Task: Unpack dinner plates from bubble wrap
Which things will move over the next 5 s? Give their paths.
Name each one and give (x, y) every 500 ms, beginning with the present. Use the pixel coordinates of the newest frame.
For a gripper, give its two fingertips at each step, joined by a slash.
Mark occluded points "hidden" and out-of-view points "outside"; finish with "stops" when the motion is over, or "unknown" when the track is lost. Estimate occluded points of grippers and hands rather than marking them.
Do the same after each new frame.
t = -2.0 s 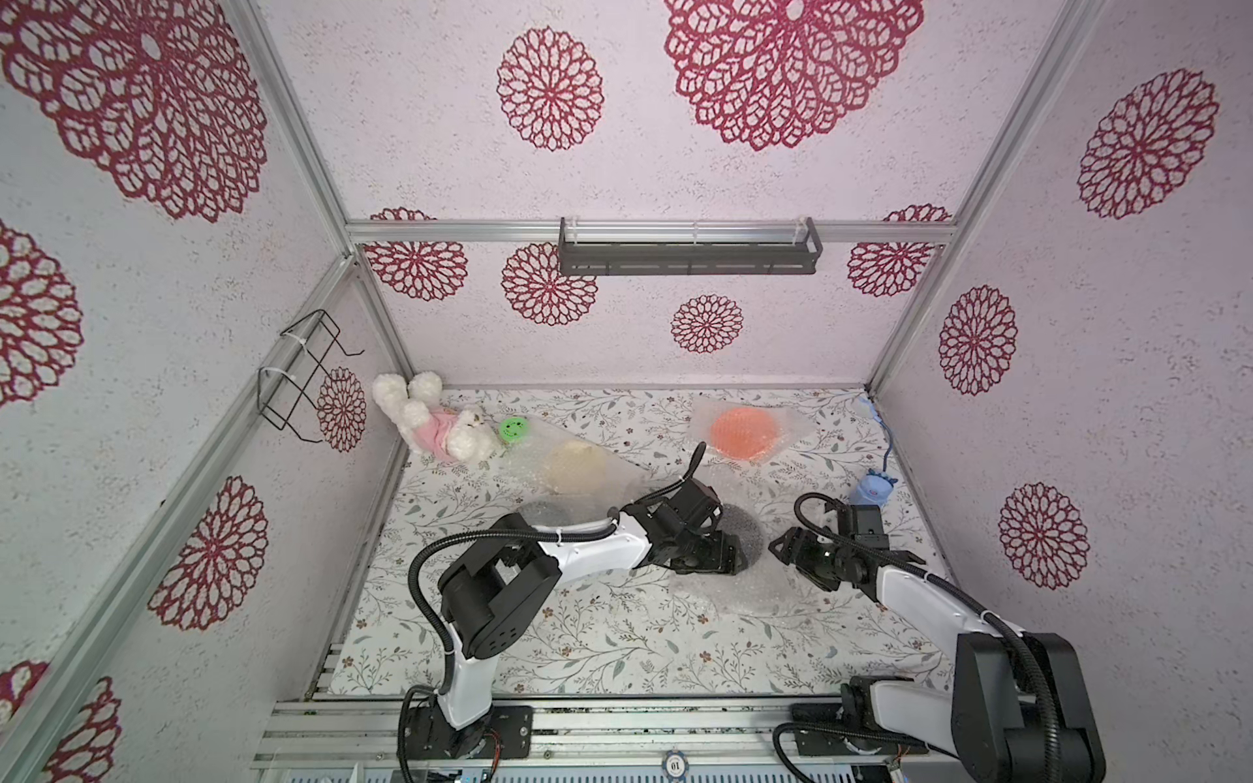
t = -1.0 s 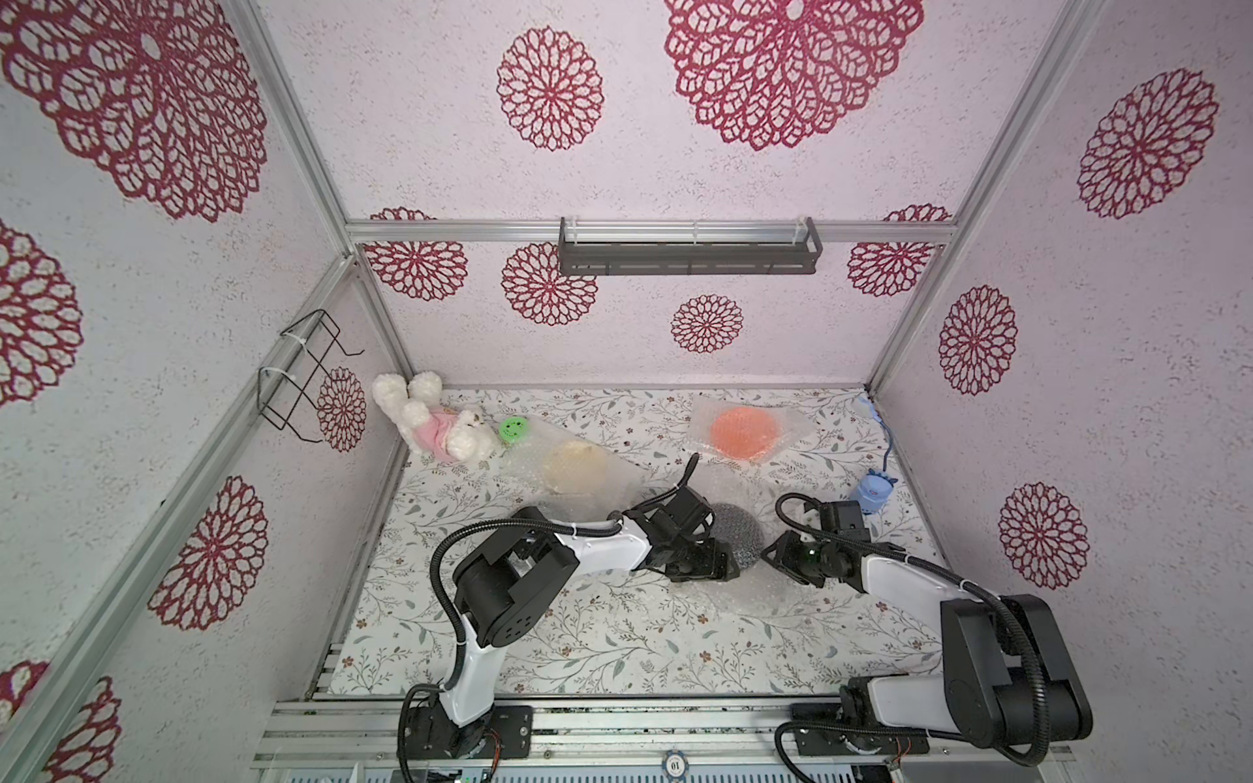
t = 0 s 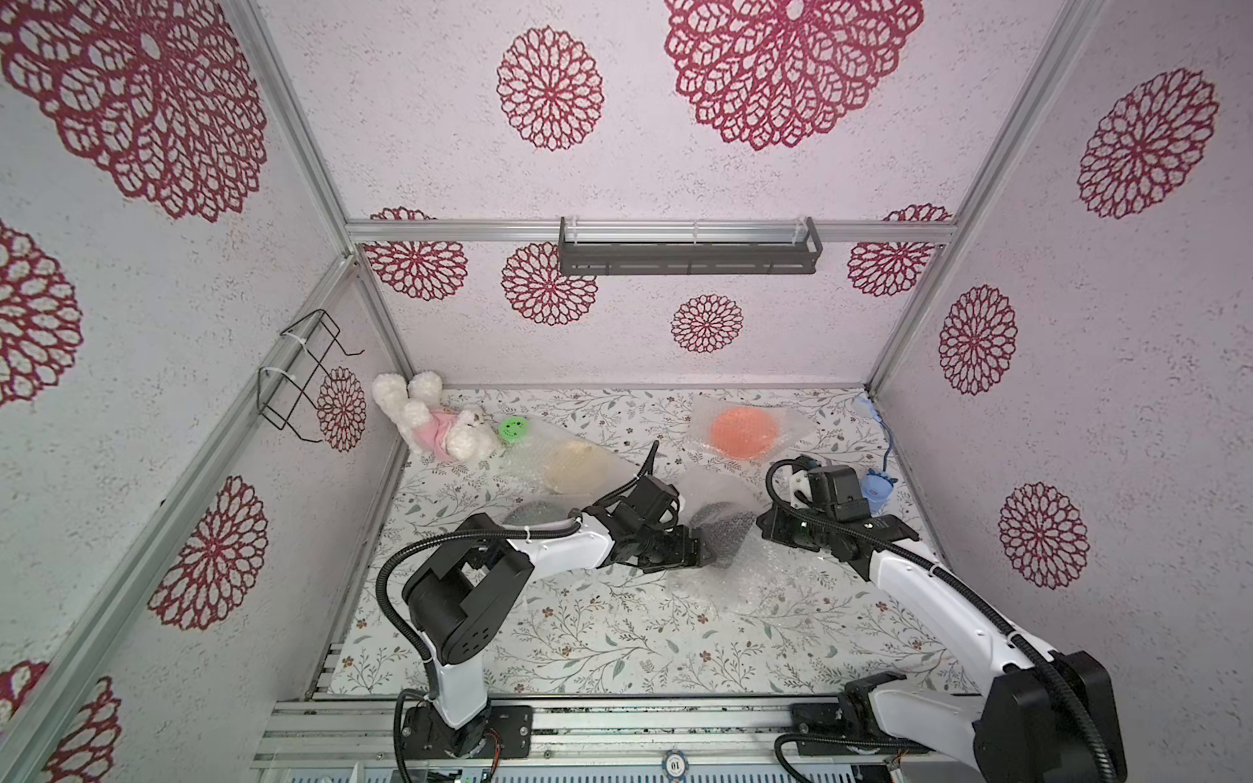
clear bubble wrap sheet: (726, 540) (730, 540) (724, 529) (705, 540) (701, 545) (687, 552) (670, 560) stops
grey-green plate in bubble wrap: (538, 527) (536, 527) (535, 527) (531, 527) hidden hidden (544, 491) stops
yellow plate in bubble wrap: (578, 468) (578, 468) (578, 468) (580, 466) (583, 459) (587, 449) stops
robot's left gripper: (681, 564)/(717, 560) (670, 569)/(706, 563) (618, 549)/(654, 537) (566, 588)/(604, 569) (555, 559)/(587, 537) (556, 531)/(583, 506) (503, 519)/(535, 489) (508, 548)/(543, 515) (532, 554)/(573, 531) (645, 541)/(694, 548) (631, 542)/(669, 550)
robot's right gripper: (757, 522)/(759, 523) (758, 518)/(760, 518) (722, 510)/(723, 510) (668, 530)/(670, 530) (653, 551)/(655, 550) (635, 578)/(637, 577) (560, 600)/(585, 587) (550, 562)/(570, 544) (627, 513)/(660, 503) (744, 528)/(777, 546) (739, 527)/(768, 547)

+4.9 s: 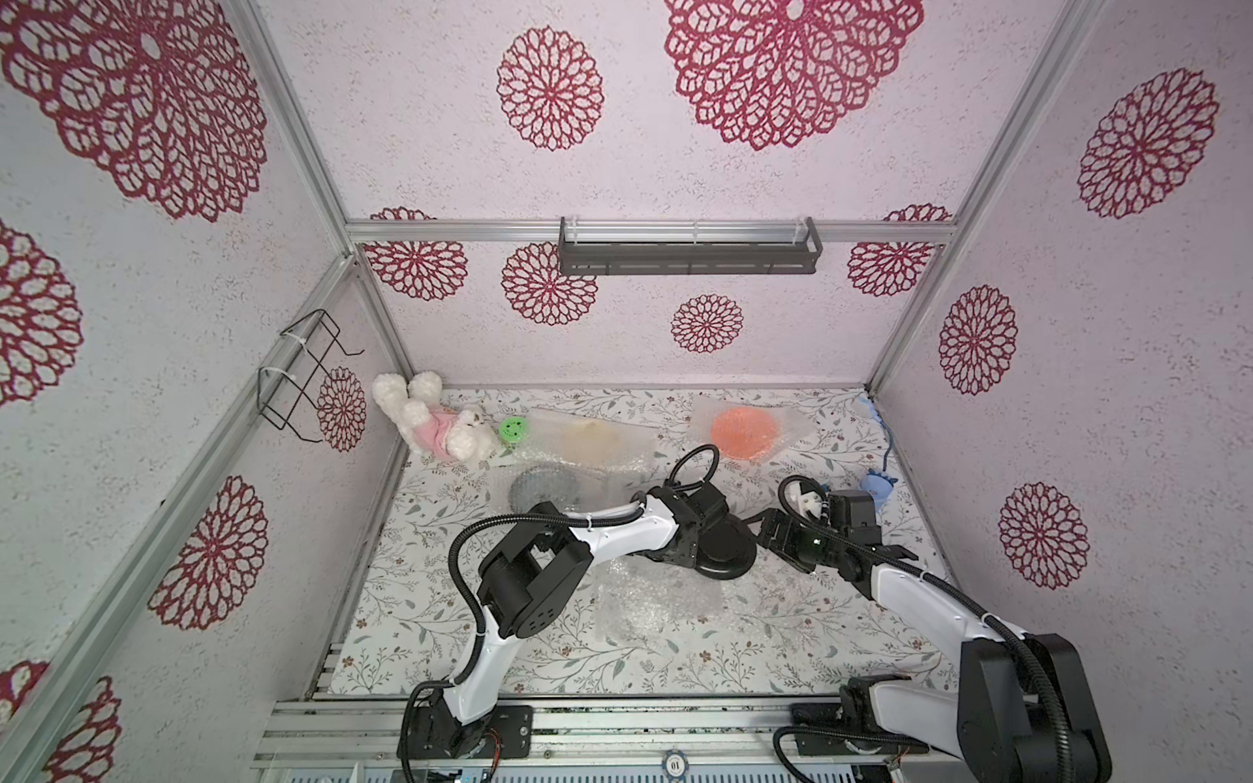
black dinner plate: (720, 546) (718, 546) (718, 544) (719, 547) (720, 550) (712, 554) (701, 558) (699, 556) (693, 558) (689, 560) (671, 564)
clear bubble wrap sheet: (675, 560) (673, 560) (671, 556) (663, 557) (654, 558) (642, 561) (634, 564) stops
robot's left gripper: (633, 542)/(676, 551) (620, 535)/(648, 541) (611, 531)/(613, 531) (544, 541)/(546, 541) (517, 556)/(518, 555) (508, 547)/(510, 546) (496, 544)/(497, 543) (494, 545)/(495, 544) (484, 544)/(485, 543) (476, 548)/(477, 547) (456, 544)/(457, 543)
robot's right gripper: (740, 525)/(768, 544) (741, 533)/(770, 556) (740, 533)/(769, 558) (747, 520)/(776, 548) (780, 520)/(810, 554) (791, 537)/(824, 566) (762, 555)/(764, 557) (763, 556)/(764, 557) (802, 551)/(803, 553) (818, 553)/(819, 554) (822, 552)/(824, 555)

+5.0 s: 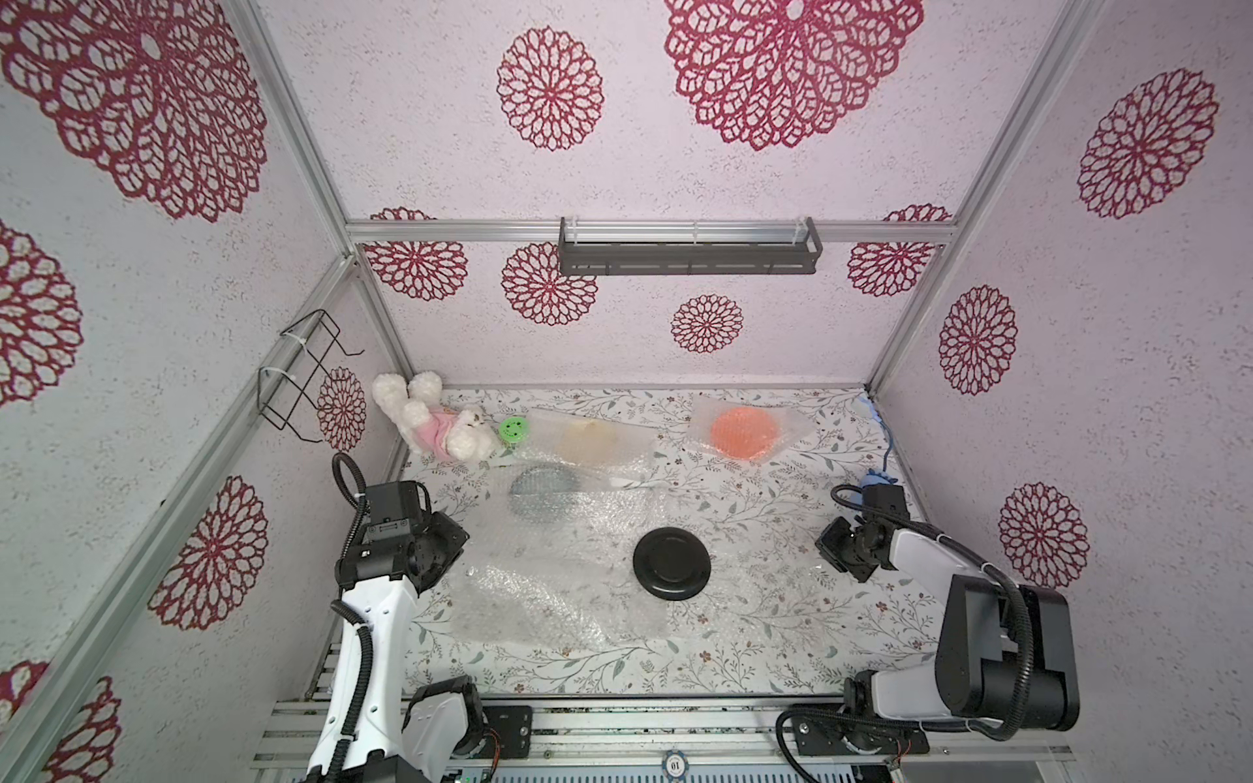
black dinner plate: (671, 564) (671, 564) (671, 564) (682, 565) (693, 566) (730, 580) (738, 591) stops
clear bubble wrap sheet: (630, 568) (626, 568) (626, 568) (635, 568) (644, 568) (670, 573) (673, 585) stops
robot's left gripper: (456, 544)/(457, 543) (466, 540)/(466, 538) (471, 540)/(472, 539) (472, 539)/(473, 538) (467, 543)/(467, 542) (455, 553)/(456, 551) (448, 562)/(449, 561) (410, 561)/(439, 514) (557, 538)/(596, 517) (683, 577)/(724, 566) (694, 585)/(733, 572)
robot's right gripper: (822, 552)/(824, 555) (795, 548)/(822, 572) (776, 548)/(794, 563) (793, 554)/(798, 557) (827, 557)/(829, 558) (873, 560)/(874, 562) (875, 548)/(884, 561) (886, 516)/(914, 563) (802, 479)/(842, 506) (749, 557)/(786, 579) (746, 561)/(782, 583)

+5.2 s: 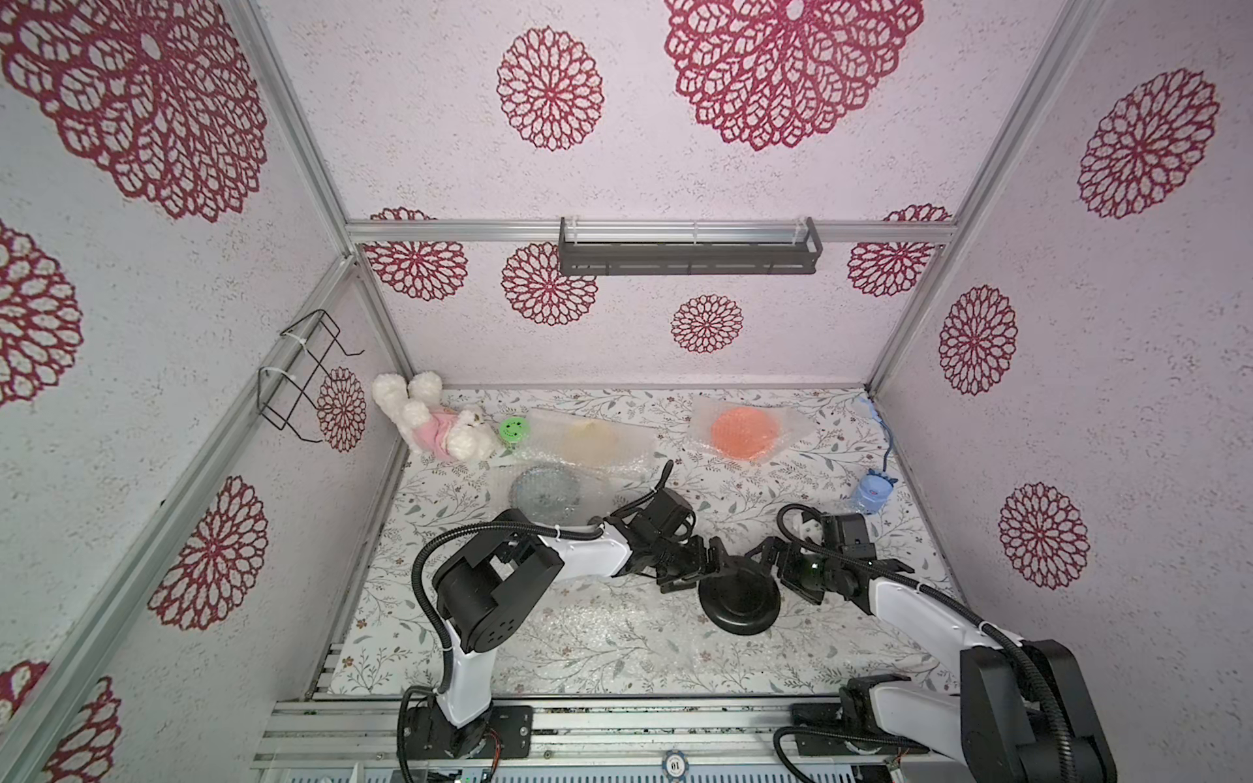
black dinner plate: (740, 595) (744, 595) (744, 595) (745, 593) (747, 590) (754, 578) (760, 569) (757, 564) (755, 556) (754, 548) hidden
robot's left gripper: (697, 585)/(736, 572) (704, 584)/(740, 566) (697, 594)/(735, 578) (704, 603)/(742, 585) (709, 598)/(744, 578) (716, 578)/(746, 557) (727, 559)/(753, 538) (738, 556)/(761, 538) (741, 555)/(744, 552) (753, 522)/(756, 521) (701, 523)/(705, 525)
robot's right gripper: (745, 559)/(780, 581) (743, 552)/(776, 575) (759, 564)/(796, 589) (753, 564)/(789, 590) (751, 560)/(785, 585) (752, 556)/(786, 581) (756, 551)/(791, 575) (753, 550)/(786, 574) (758, 544)/(792, 570) (775, 523)/(810, 551) (774, 511)/(808, 537)

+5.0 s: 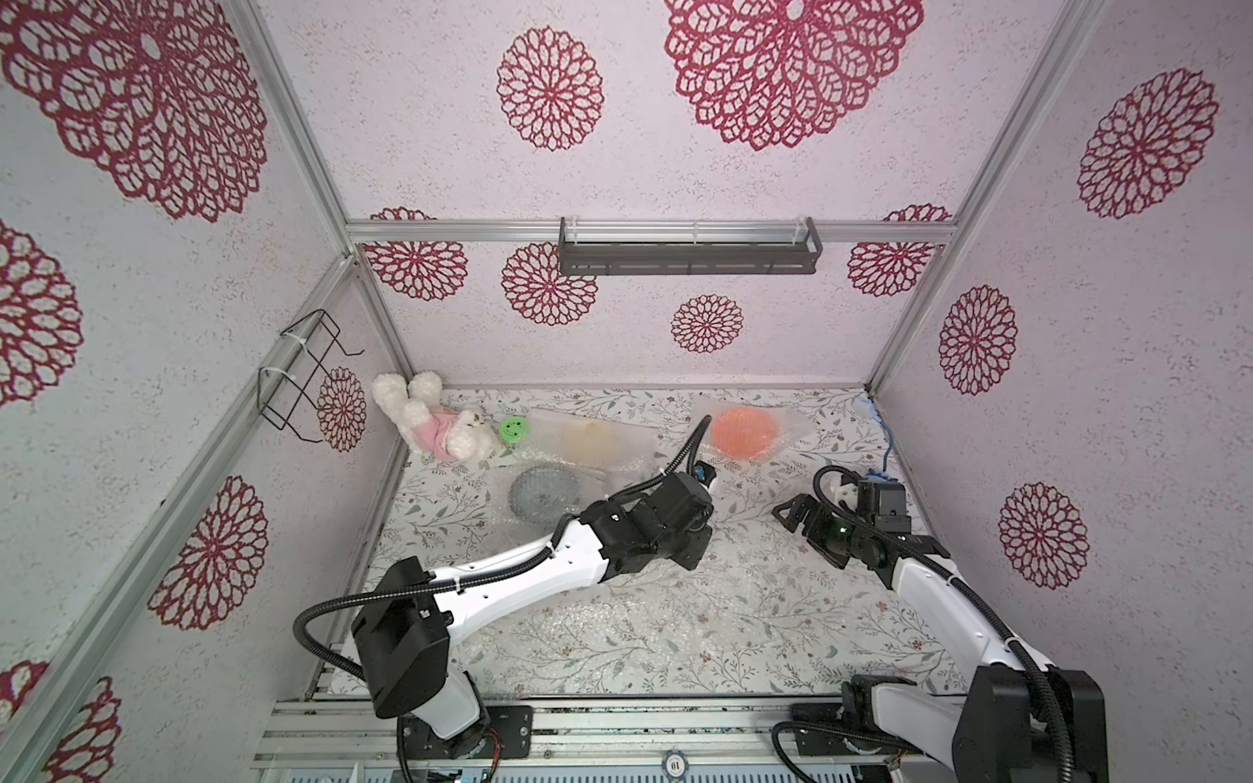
black dinner plate: hidden (679, 540) (675, 541) (673, 542) (673, 542) (673, 542) (687, 510) (700, 457) (690, 408) (662, 406) (650, 408)
robot's left gripper: (697, 527)/(701, 529) (688, 548)/(690, 552) (691, 562)/(708, 586) (668, 527)/(713, 560) (598, 544)/(638, 551) (600, 554)/(641, 555) (580, 560)/(621, 550) (586, 564)/(624, 552) (595, 549)/(632, 536) (595, 546)/(631, 533) (580, 544)/(616, 530)
robot's right gripper: (774, 511)/(807, 538) (768, 523)/(799, 550) (767, 523)/(799, 551) (735, 530)/(765, 548) (702, 543)/(715, 547) (704, 541)/(706, 541) (709, 527)/(711, 528) (738, 460)/(740, 462) (717, 413)/(718, 414) (687, 411)/(688, 413) (678, 412)/(680, 413)

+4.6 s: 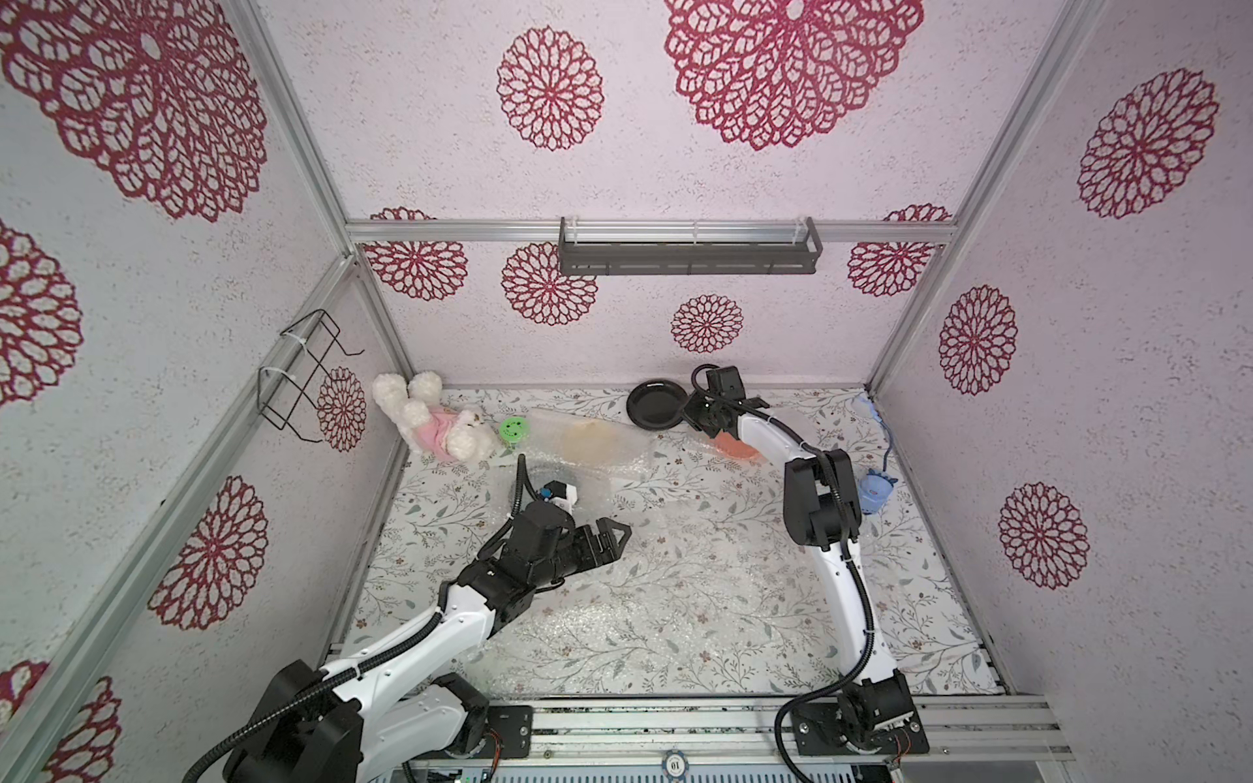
grey-green plate in bubble wrap: (544, 491) (544, 491) (544, 491) (544, 491) (544, 491) (544, 491) (543, 490) (539, 488) (523, 476) (611, 502) (651, 531)
robot's left gripper: (594, 544)/(630, 531) (578, 545)/(614, 530) (560, 547)/(595, 524) (557, 540)/(583, 510) (553, 538)/(568, 503) (542, 536)/(548, 509) (542, 523)/(544, 506) (536, 519)/(536, 516) (516, 505)/(517, 502) (578, 520)/(580, 518) (638, 546)/(640, 544)
robot's right gripper: (685, 410)/(686, 412) (678, 413)/(679, 414) (667, 424)/(668, 425) (657, 411)/(674, 427) (666, 382)/(698, 402) (692, 414)/(728, 428) (711, 449)/(748, 460) (715, 469)/(753, 480) (718, 475)/(757, 485) (726, 473)/(765, 482) (724, 498)/(764, 506)

